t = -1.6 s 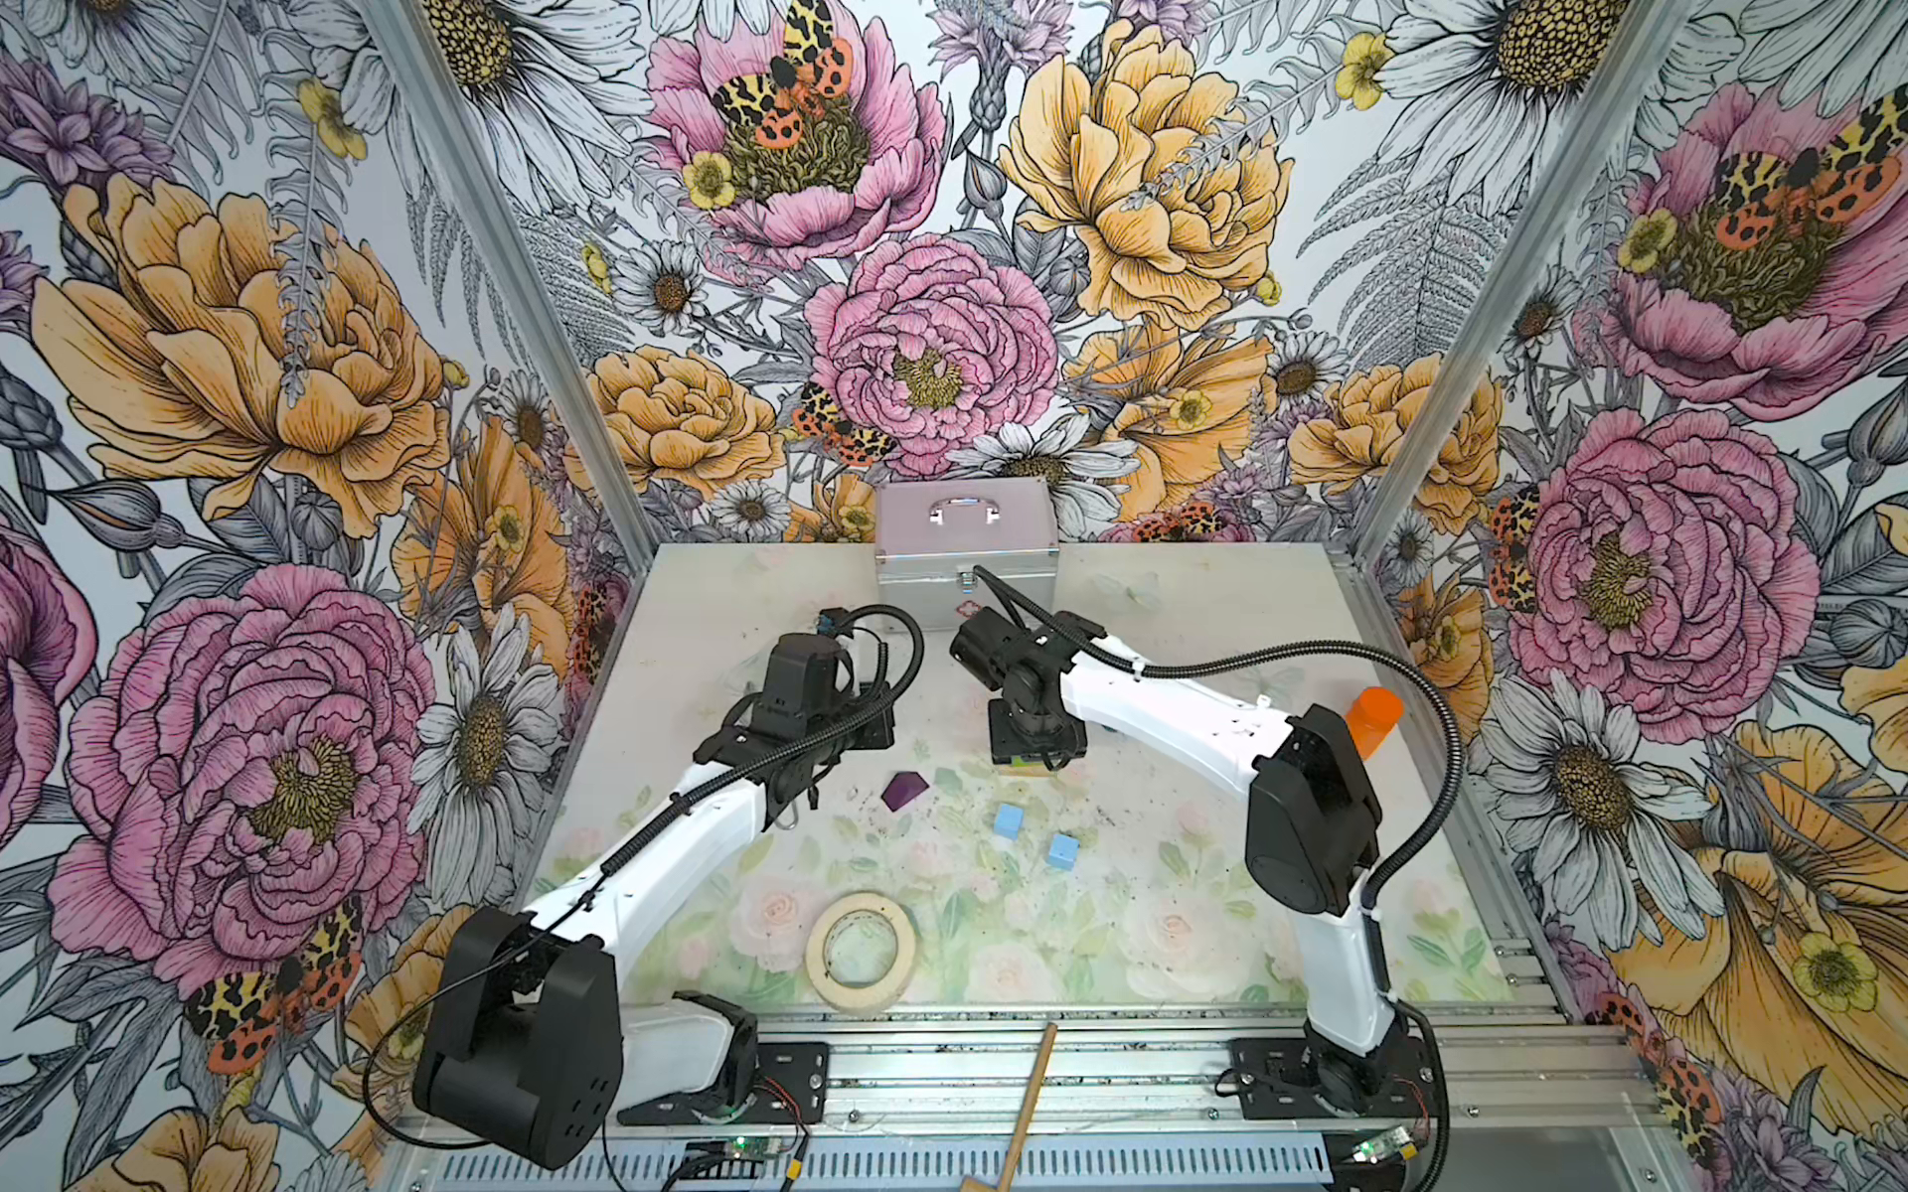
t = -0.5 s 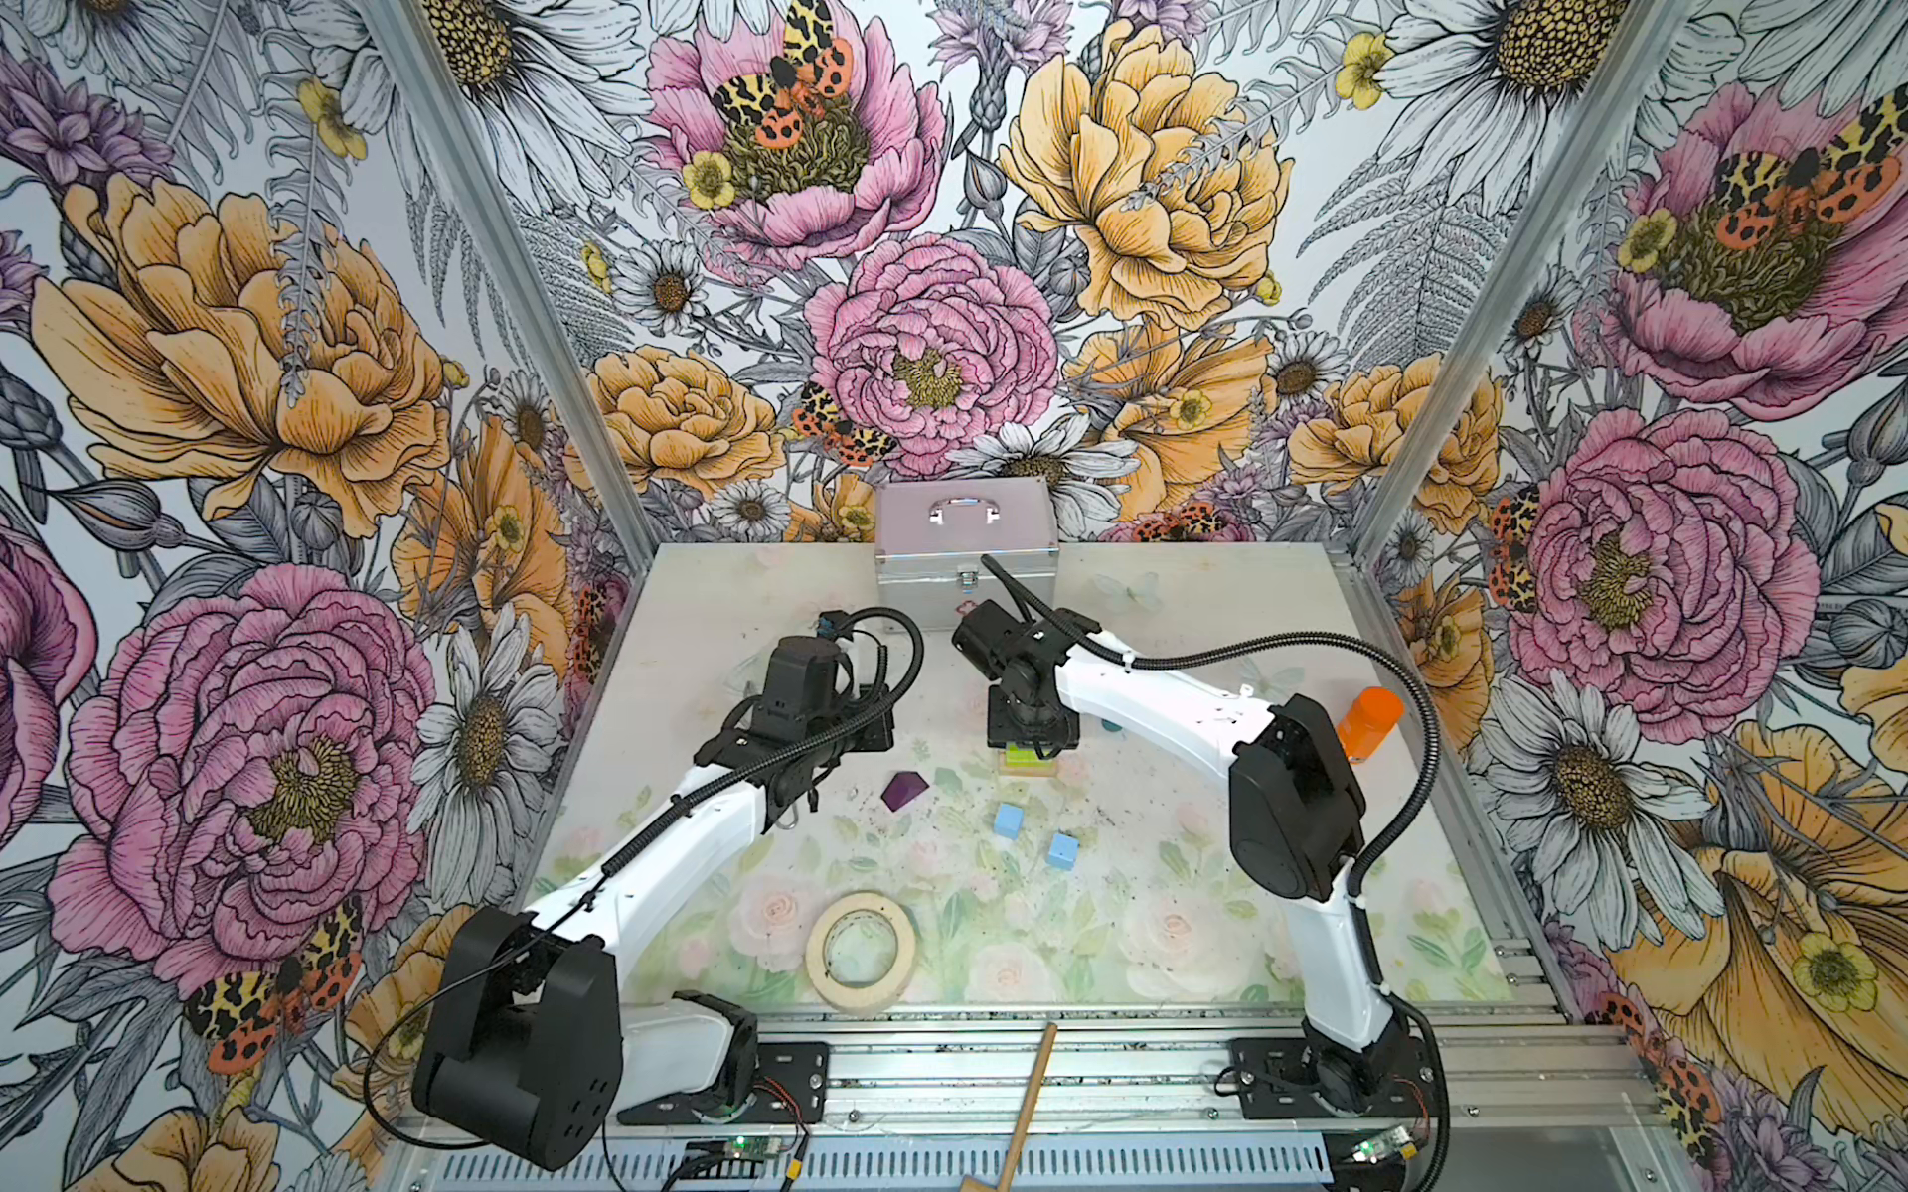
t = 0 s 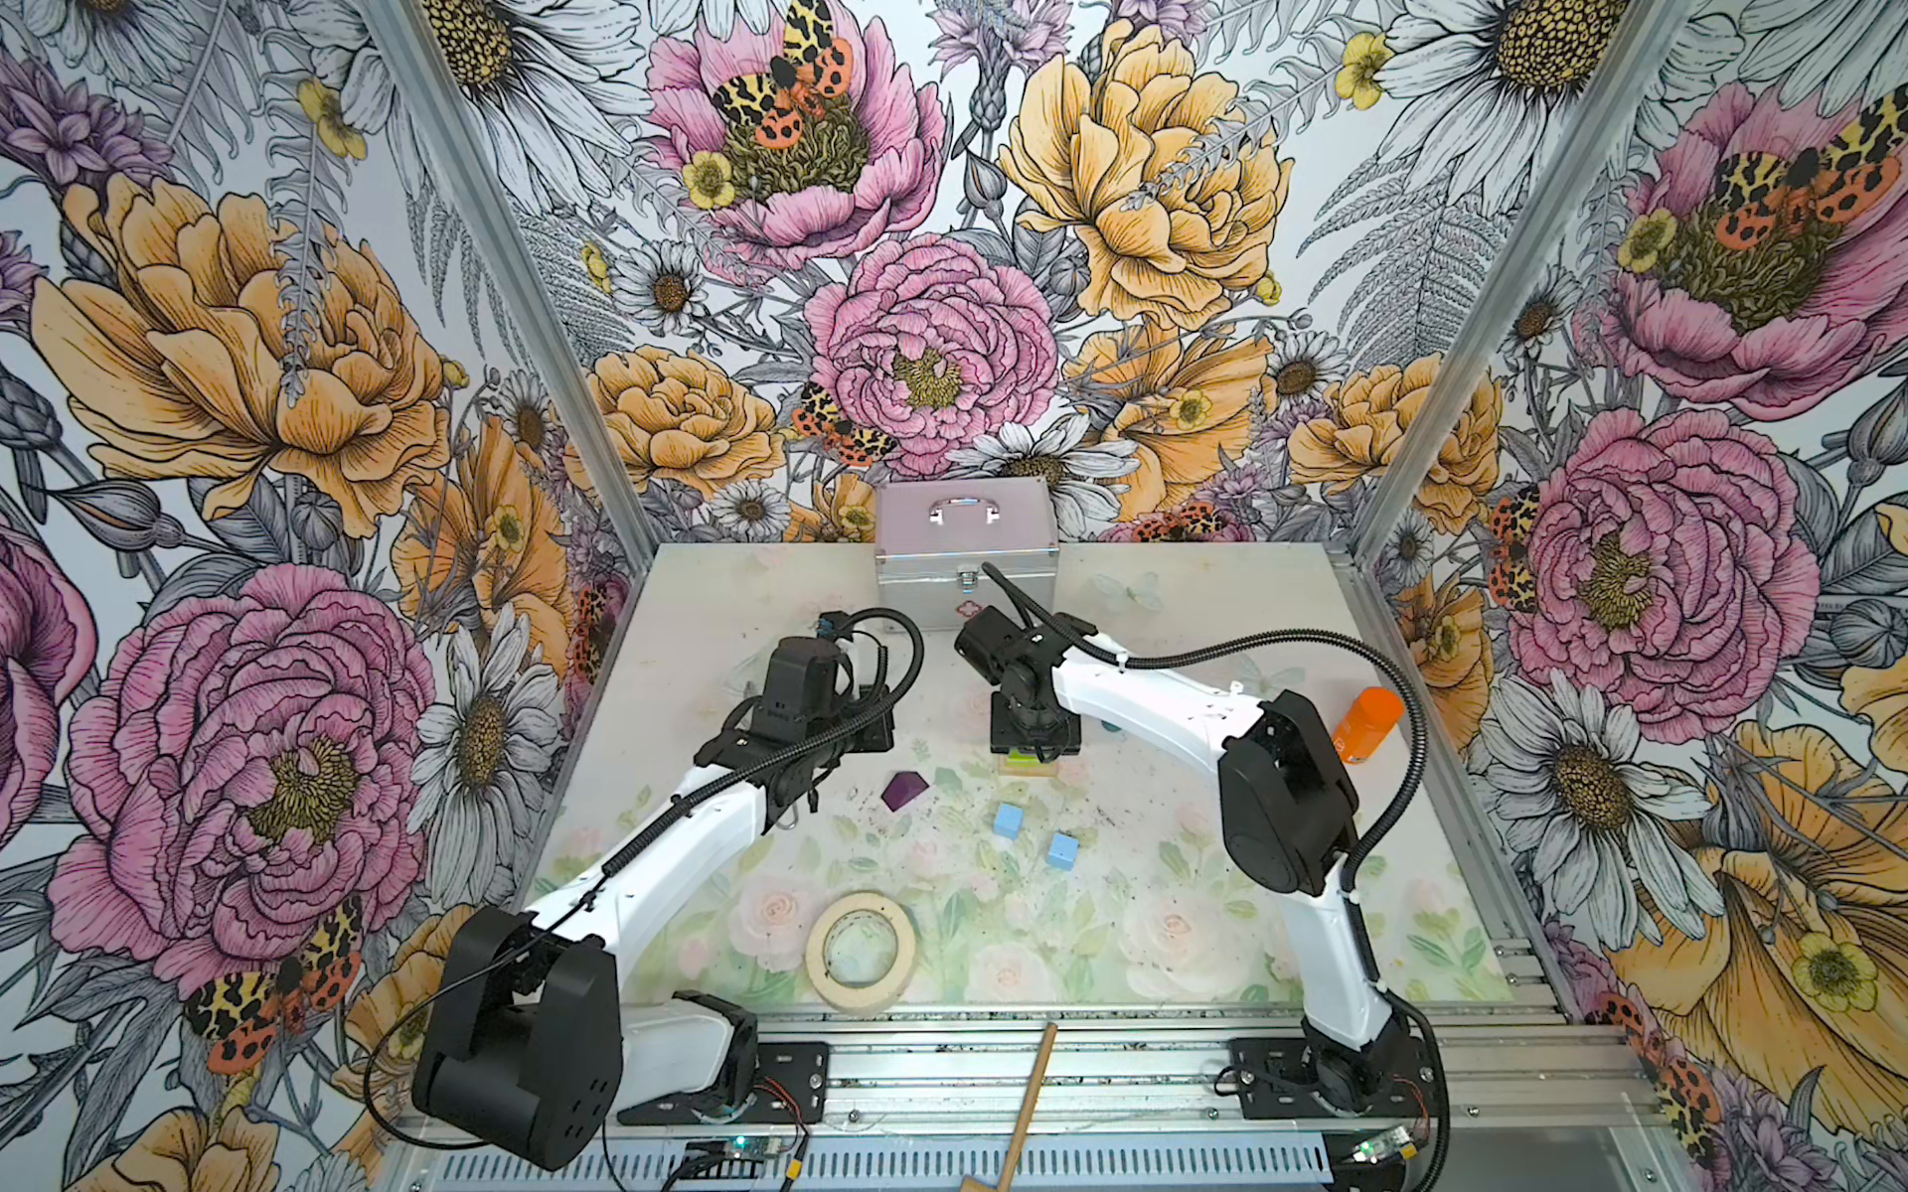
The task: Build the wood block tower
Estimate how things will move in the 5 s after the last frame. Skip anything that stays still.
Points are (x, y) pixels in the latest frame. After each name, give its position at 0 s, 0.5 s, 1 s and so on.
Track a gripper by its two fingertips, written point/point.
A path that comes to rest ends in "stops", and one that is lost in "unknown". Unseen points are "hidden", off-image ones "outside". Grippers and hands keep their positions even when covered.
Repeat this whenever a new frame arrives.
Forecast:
robot's right gripper: (1012, 743)/(1057, 743) (1011, 745)/(1056, 746) (1011, 746)/(1056, 746) (1011, 747)/(1056, 746) (1012, 743)/(1056, 743) (1011, 743)/(1056, 743) (1010, 743)/(1054, 743) (1010, 743)/(1054, 743) (1003, 743)/(1061, 743) (1012, 726)/(1079, 728) (1067, 809)/(1120, 816)

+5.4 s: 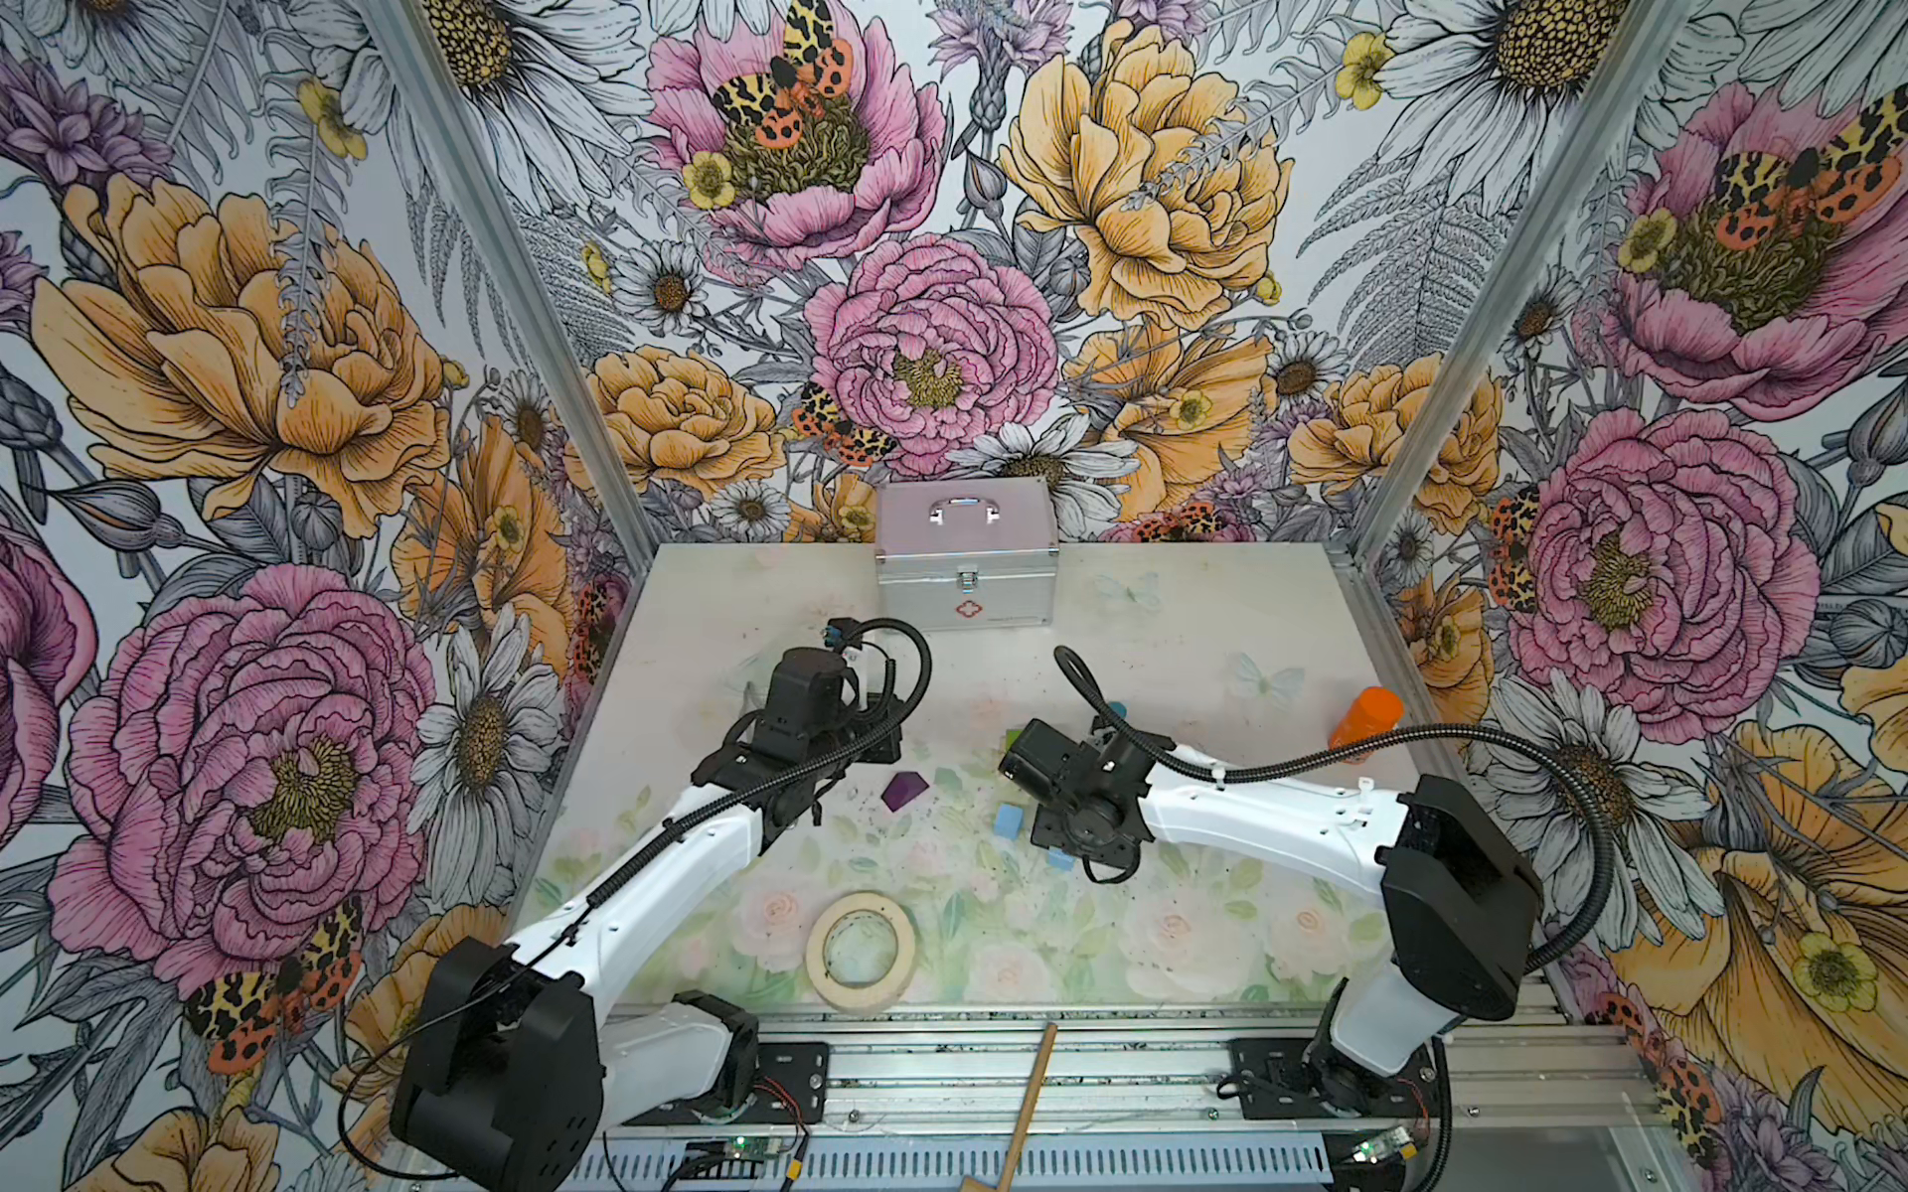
robot's right gripper: (1051, 827)/(1100, 841) (1044, 839)/(1085, 850) (1049, 845)/(1081, 853) (1055, 844)/(1077, 849) (1043, 802)/(1067, 804) (1042, 751)/(1067, 751) (1040, 736)/(1064, 734) stops

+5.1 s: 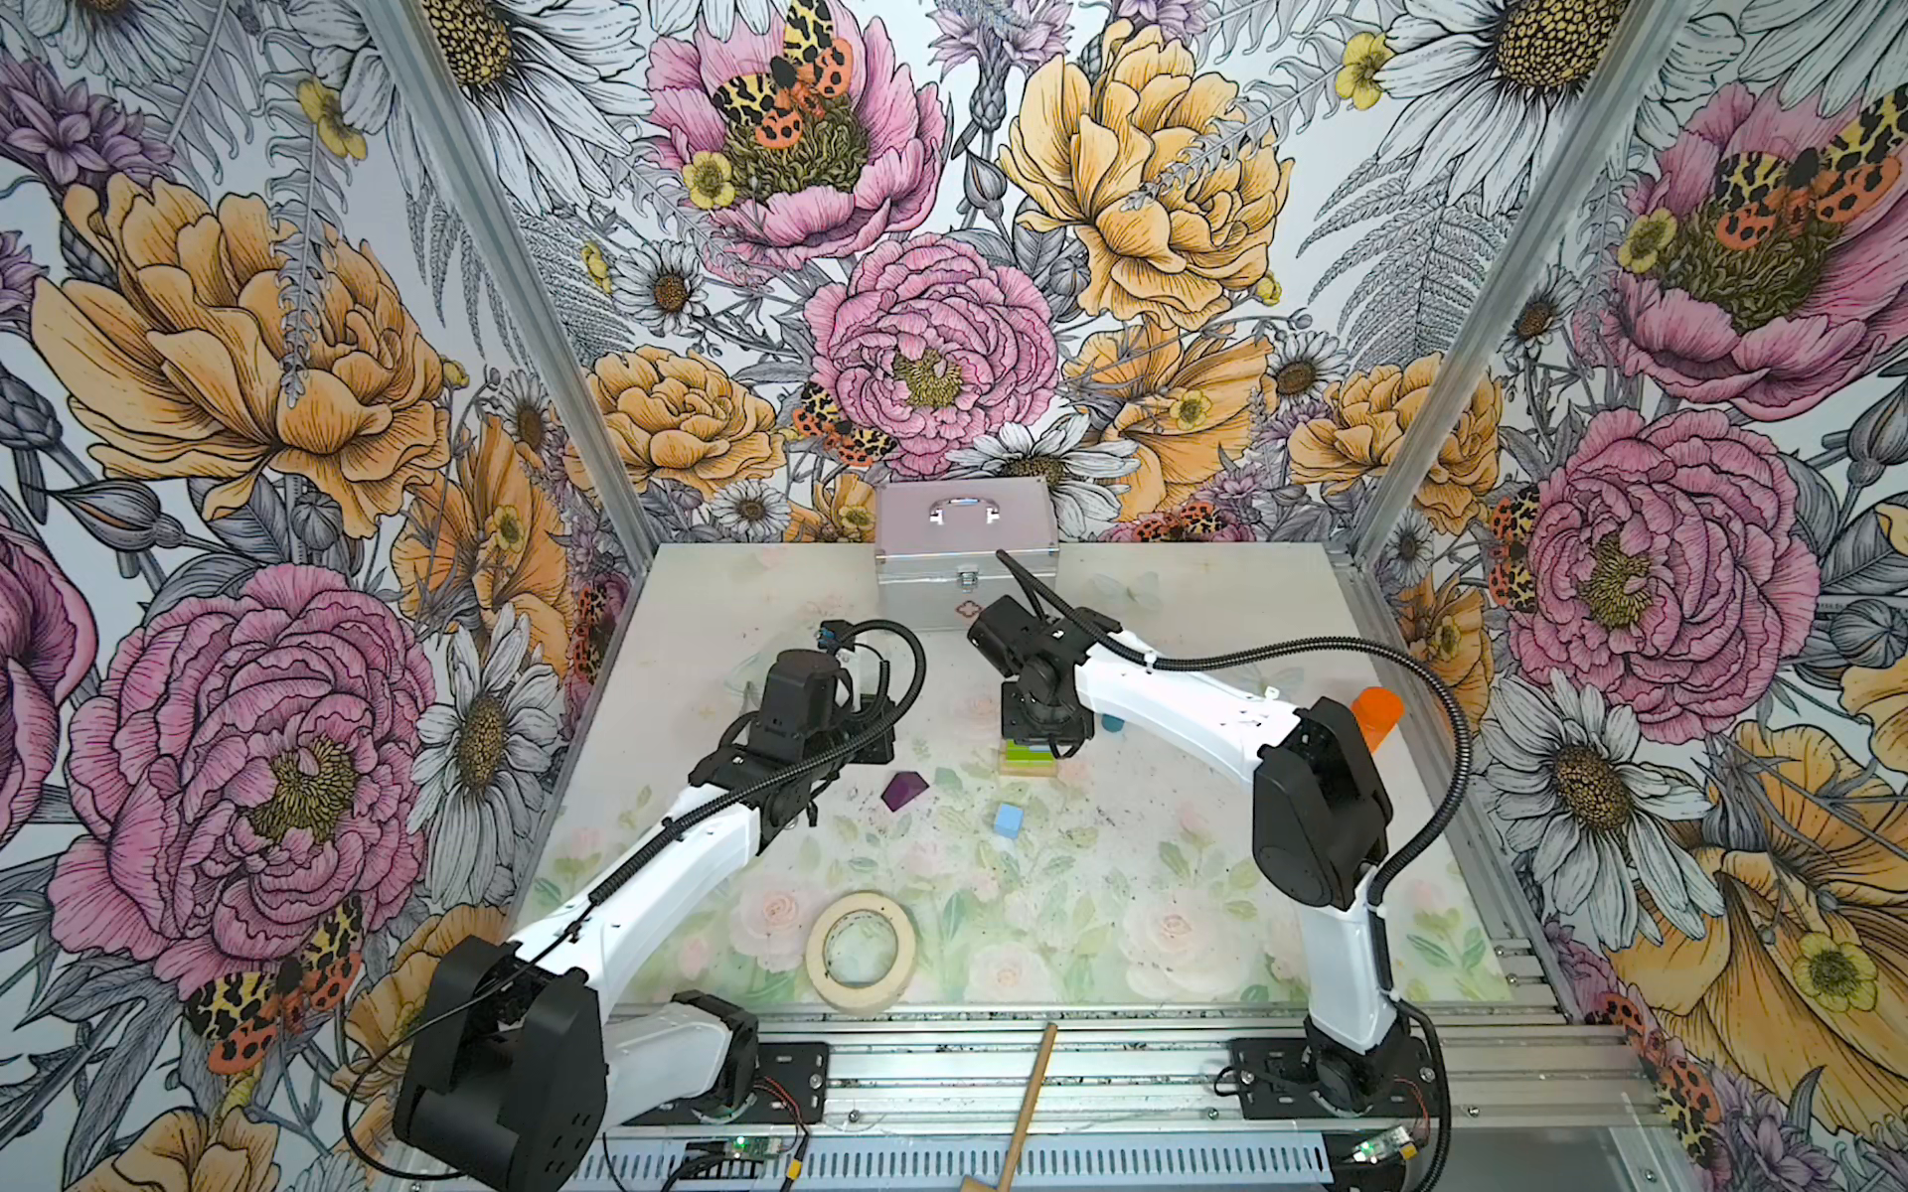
robot's right gripper: (1031, 731)/(1054, 731) (1030, 729)/(1052, 729) (1033, 729)/(1055, 730) (1033, 729)/(1055, 730) (1034, 727)/(1056, 728) (1034, 727)/(1056, 728) (1032, 727)/(1054, 728) (1031, 727)/(1055, 728) (1026, 730)/(1062, 732) (1020, 706)/(1081, 711) (1068, 711)/(1132, 717)

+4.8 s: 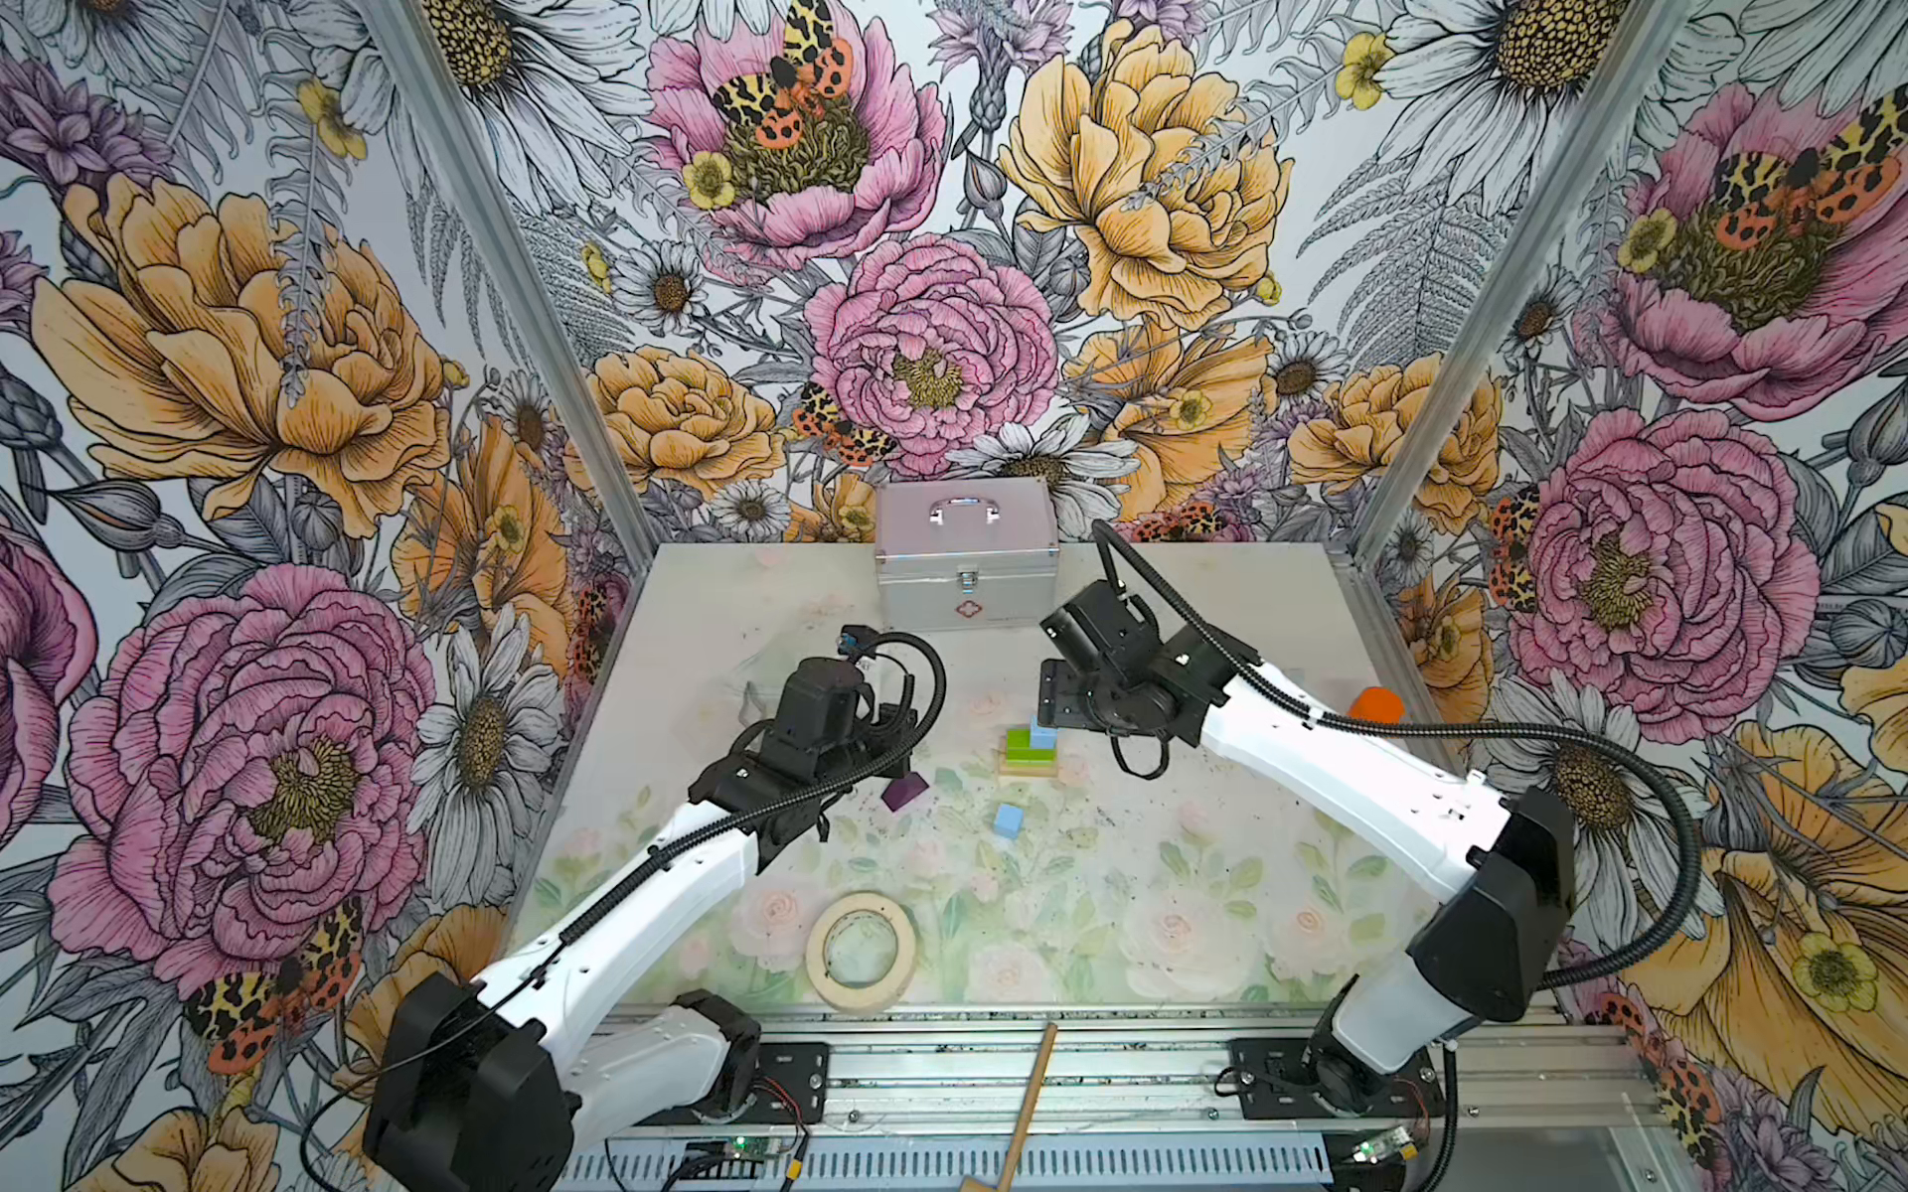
robot's left gripper: (898, 715)/(914, 717) (905, 750)/(948, 759) (942, 799)/(993, 819) (981, 803)/(1025, 824) (991, 811)/(1023, 827) stops
robot's right gripper: (1049, 695)/(1114, 701) (1094, 724)/(1158, 731) (1124, 725)/(1188, 737) (1144, 729)/(1205, 746) stops

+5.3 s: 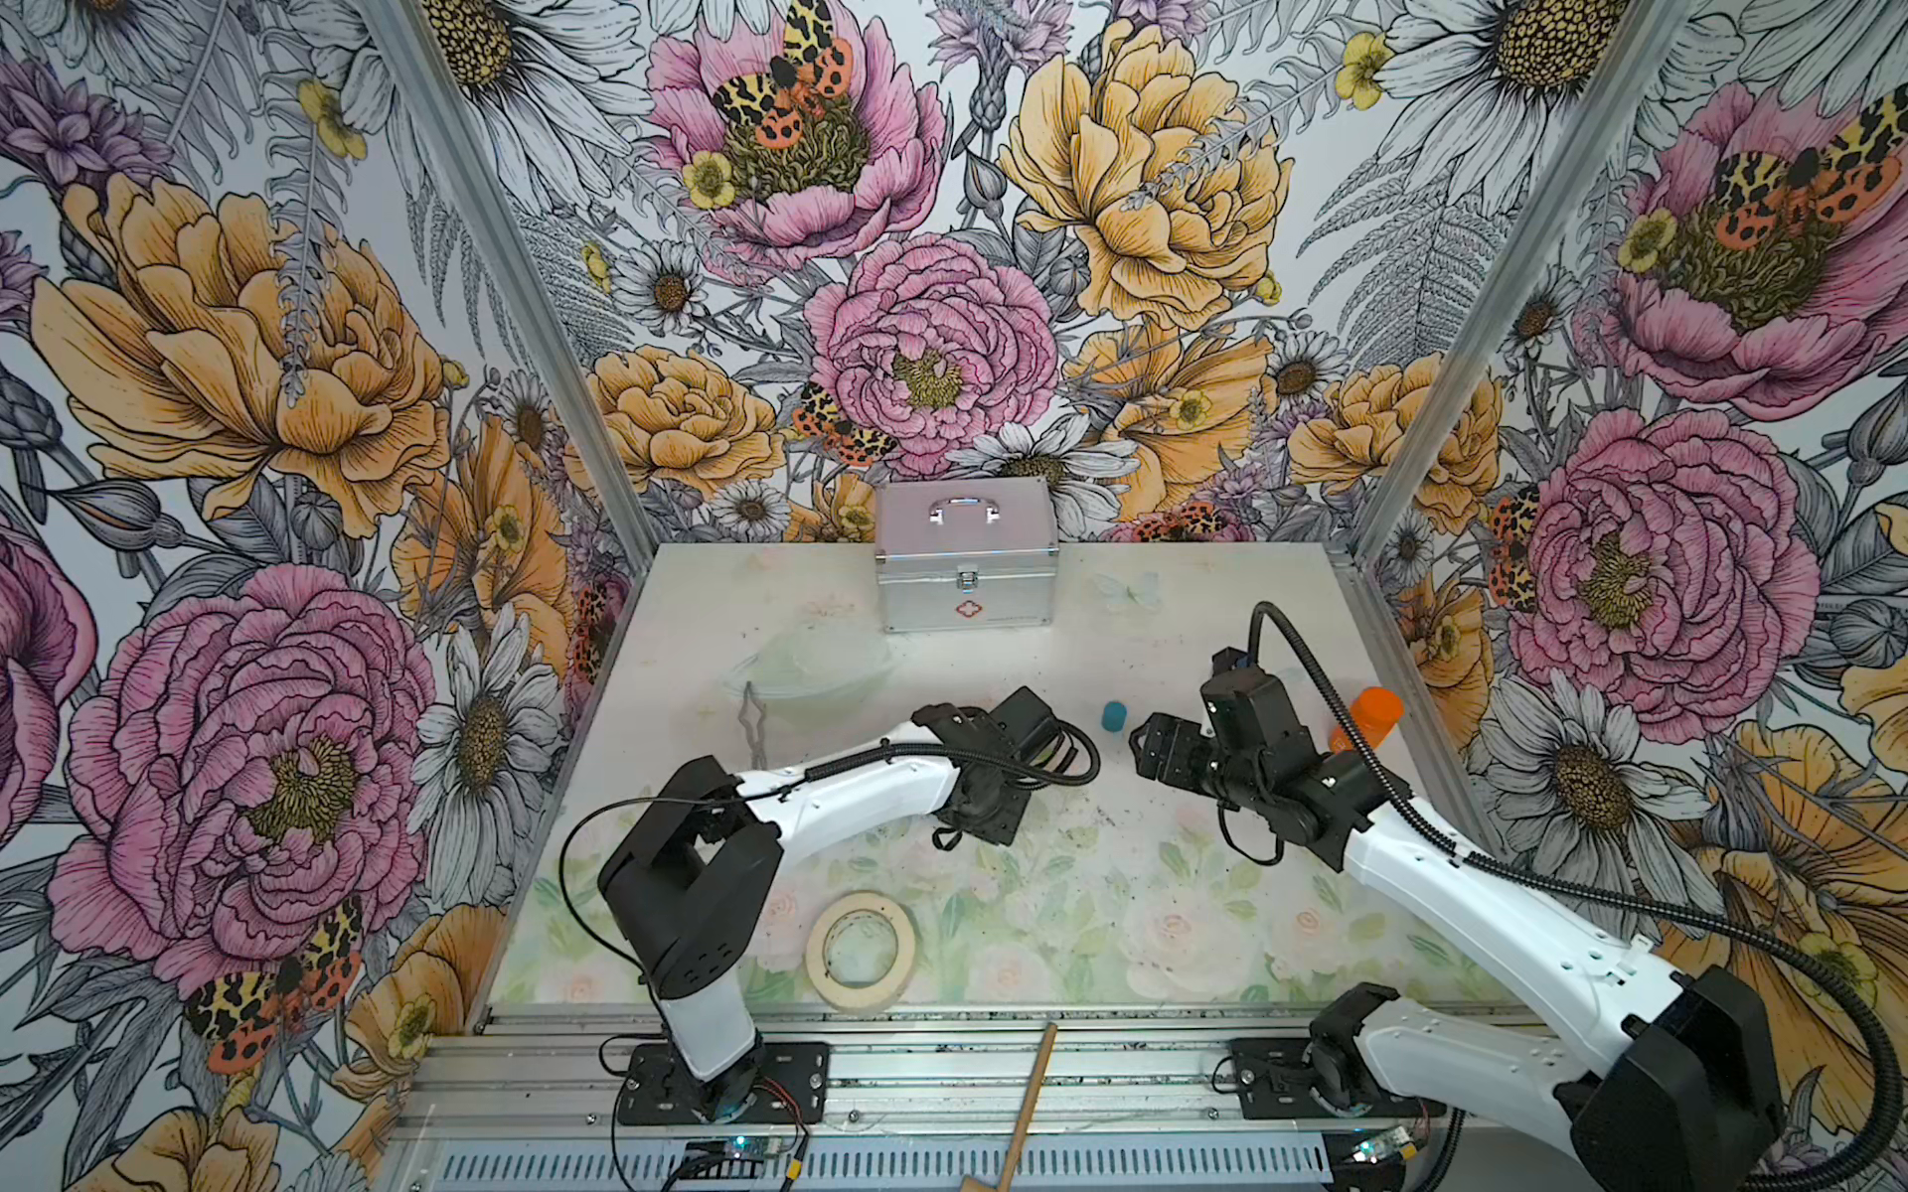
robot's left gripper: (974, 813)/(994, 821) (962, 723)/(985, 724) (985, 723)/(1006, 724) (994, 724)/(1015, 725) stops

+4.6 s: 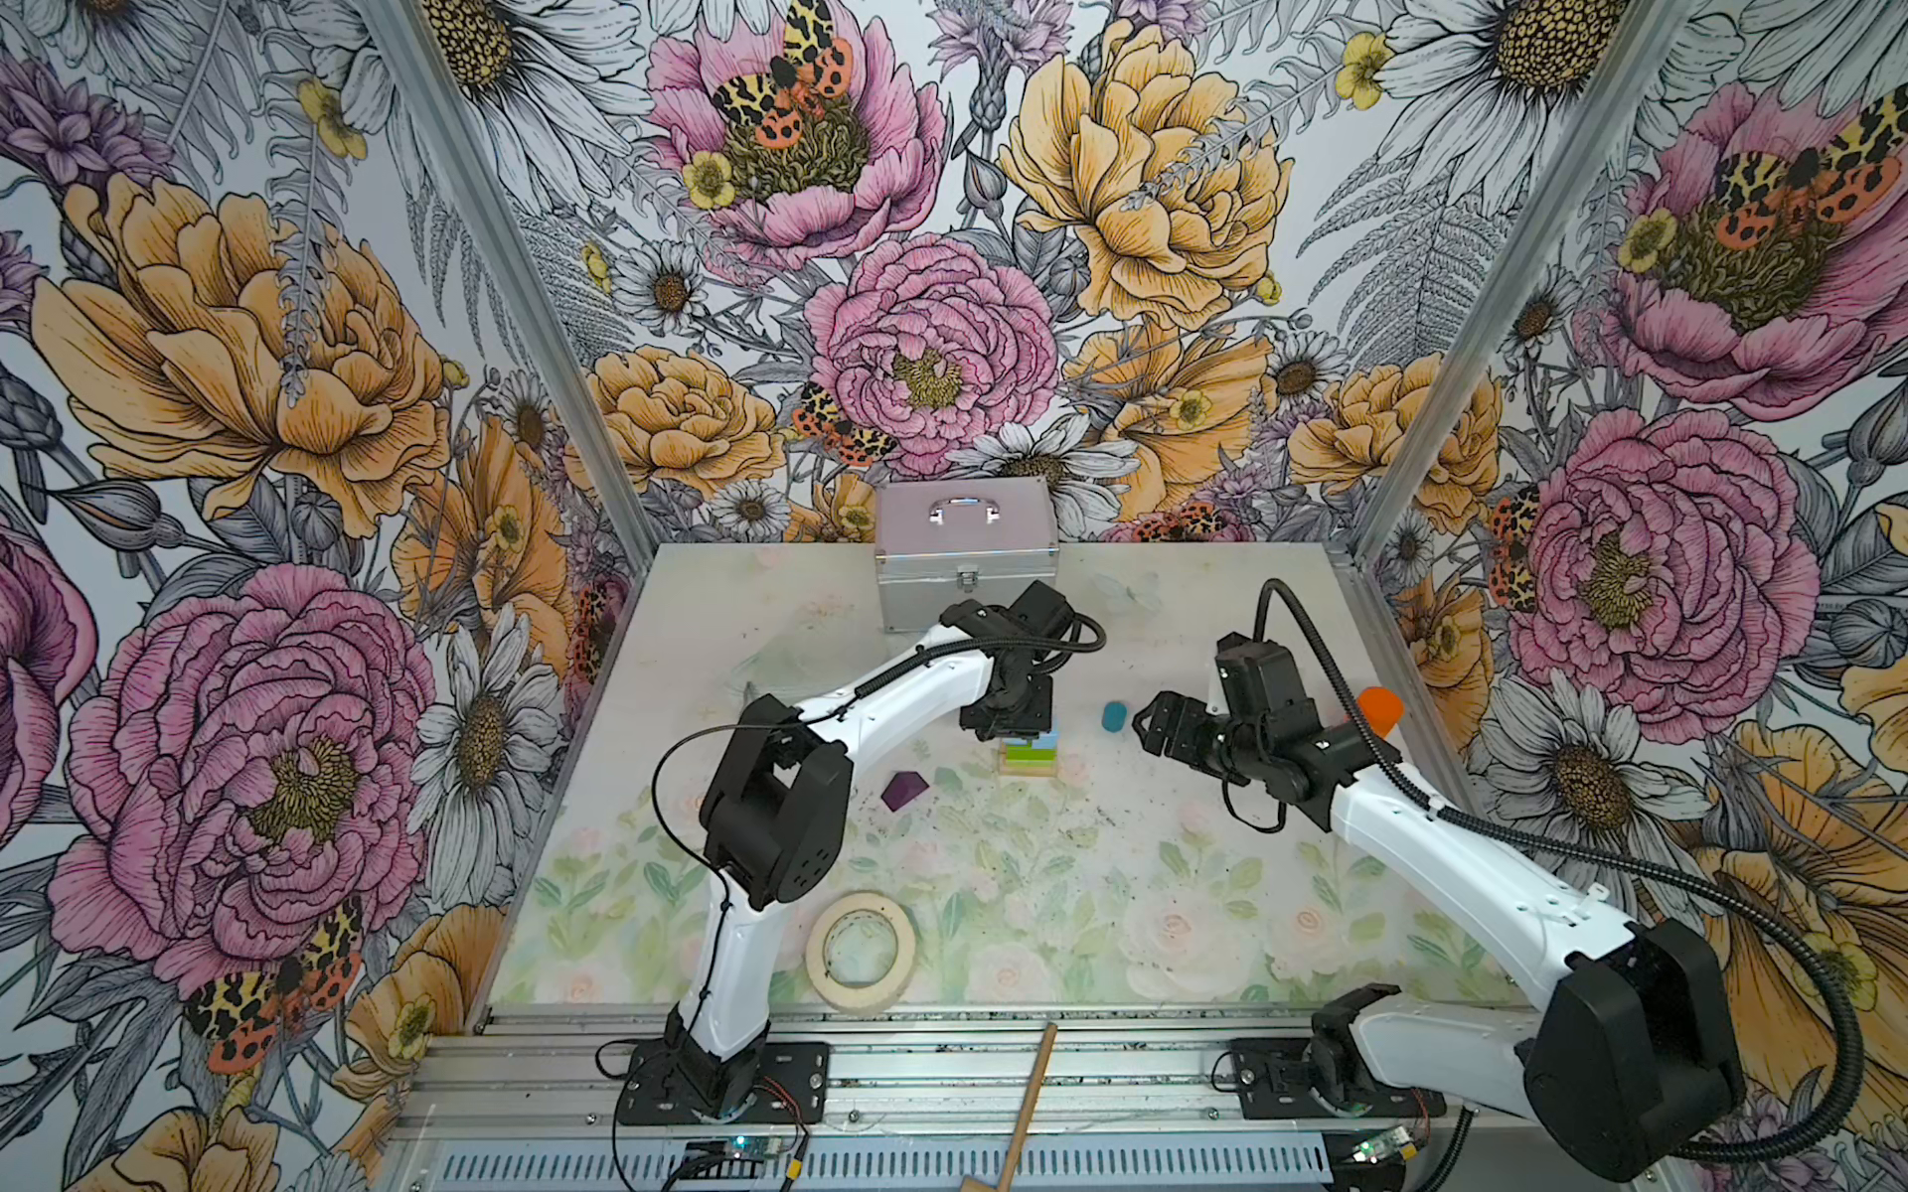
robot's left gripper: (1006, 730)/(1027, 730) (1006, 730)/(1027, 730) (1003, 730)/(1031, 730) (1003, 730)/(1031, 730) (1002, 729)/(1030, 729) (1001, 714)/(1031, 715) (951, 670)/(951, 670) (978, 698)/(979, 698) (985, 718)/(985, 718) (990, 729)/(991, 729) (995, 741)/(995, 741)
robot's right gripper: (1137, 721)/(1192, 742) (1137, 721)/(1192, 742) (1137, 721)/(1192, 743) (1137, 722)/(1192, 743) (1137, 723)/(1192, 744) (1136, 726)/(1191, 748) (1149, 730)/(1150, 730) (1098, 721)/(1100, 722) (1072, 721)/(1073, 721) stops

